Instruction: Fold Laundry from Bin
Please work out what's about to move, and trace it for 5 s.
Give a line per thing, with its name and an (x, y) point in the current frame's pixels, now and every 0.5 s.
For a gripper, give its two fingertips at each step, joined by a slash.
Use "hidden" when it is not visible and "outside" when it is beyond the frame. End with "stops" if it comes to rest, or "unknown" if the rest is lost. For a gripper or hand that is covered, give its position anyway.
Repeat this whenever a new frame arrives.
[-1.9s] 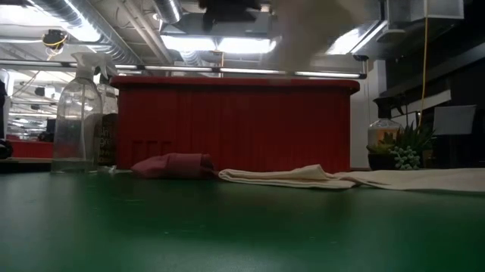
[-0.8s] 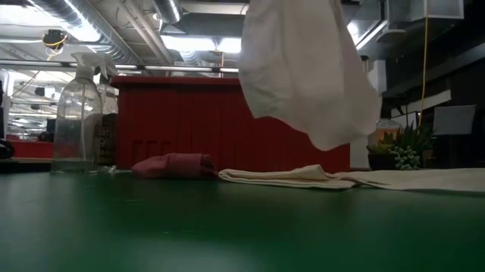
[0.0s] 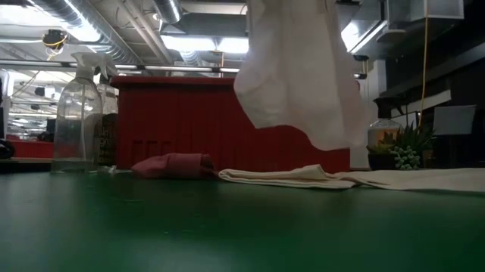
white cloth napkin: (301, 66) (296, 68) (294, 69) (298, 71) (302, 80) (302, 87) (300, 89) (299, 89) (299, 89) (299, 89) (292, 84)
right gripper: outside outside outside outside (309, 2)/(312, 0) (316, 11)/(319, 6) (343, 47)/(344, 26) (377, 108)/(367, 88) (388, 167)/(374, 159) (375, 177)/(369, 172) (373, 171)/(366, 166)

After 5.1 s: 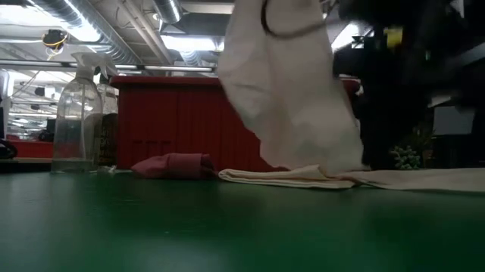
white cloth napkin: (290, 83) (272, 76) (289, 105) (327, 148) (333, 185) (333, 190) (336, 188) (343, 192) (348, 199) stops
left gripper: outside outside outside outside (264, 86)/(269, 82) (273, 87)/(278, 82) (271, 99)/(276, 94) (259, 124)/(266, 119) (253, 141)/(262, 136) (240, 150)/(253, 142) (248, 138)/(262, 119)

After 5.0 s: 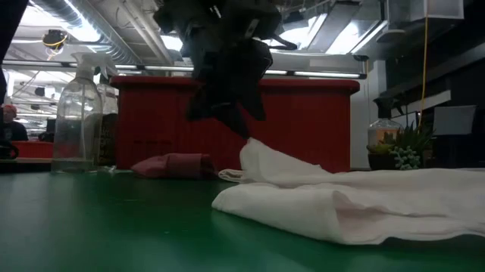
left gripper: (248, 138)/(262, 119) (249, 141)/(262, 127) (251, 144)/(267, 136) (260, 152)/(279, 147) (274, 157)/(289, 153) (286, 149)/(295, 144) (289, 149)/(297, 144) (288, 150)/(300, 141) (316, 105)/(326, 89) (313, 81)/(321, 69) (278, 144)/(299, 129)

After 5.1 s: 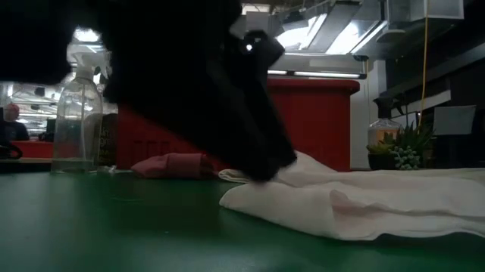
white cloth napkin: (358, 199) (356, 199) (322, 168) (363, 144) (374, 155) (372, 170) (366, 182) (360, 193) (364, 194) (368, 195) (373, 196)
left gripper: (264, 180)/(292, 161) (254, 227)/(271, 199) (225, 148)/(239, 134) (341, 80)/(351, 70) (377, 92)/(386, 85) (385, 107)/(394, 100) (387, 112)/(398, 103) (388, 116)/(402, 107) (374, 108)/(386, 100) (359, 100)/(369, 94) (348, 93)/(356, 88)

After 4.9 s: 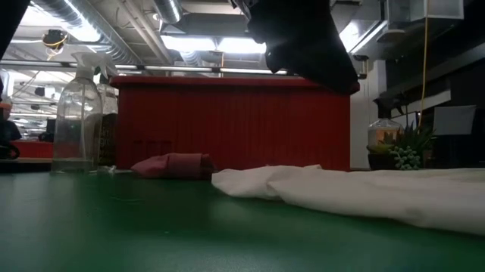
white cloth napkin: (371, 196) (377, 198) (383, 174) (373, 176) (362, 171) (341, 184) stops
left gripper: (348, 94)/(356, 88) (345, 92)/(352, 85) (261, 110)/(269, 105) (223, 116)/(231, 112) (170, 103)/(180, 99) (130, 89)/(143, 86) (167, 100)/(178, 97) (152, 67)/(161, 64) (102, 51)/(109, 49) (87, 74)/(94, 72) (115, 74)/(121, 70)
right gripper: outside outside (396, 99)/(389, 92) (375, 116)/(368, 111) (361, 107)/(354, 102) (336, 107)/(323, 97) (386, 109)/(366, 106) (407, 89)/(386, 78) (428, 74)/(405, 71) (433, 73)/(409, 73) (435, 73)/(412, 73)

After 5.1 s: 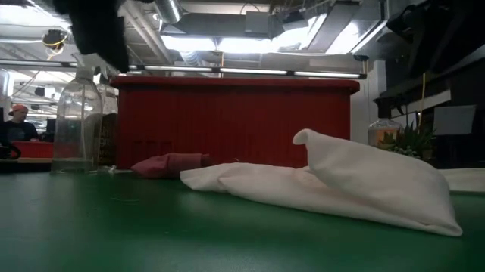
white cloth napkin: (341, 183) (341, 183) (341, 183) (341, 183) (345, 183) (349, 181) (349, 181) (348, 182) (347, 177) (349, 172) (349, 171)
left gripper: (123, 73)/(128, 68) (185, 47)/(194, 35) (201, 111)/(215, 98) (209, 172)/(232, 166) (206, 171)/(221, 167) (217, 148)/(227, 144) (238, 140)/(245, 136) (267, 114)/(273, 109) (279, 97)/(284, 92) (289, 81)/(294, 76) (289, 79)/(295, 74)
right gripper: (435, 73)/(412, 73) (435, 72)/(412, 73) (432, 66)/(409, 63) (440, 65)/(419, 64) (442, 67)/(421, 67) (418, 113)/(408, 106) (376, 161)/(351, 152) (363, 146)/(342, 140) (376, 79)/(364, 74) (441, 84)/(428, 82) (428, 108)/(419, 103)

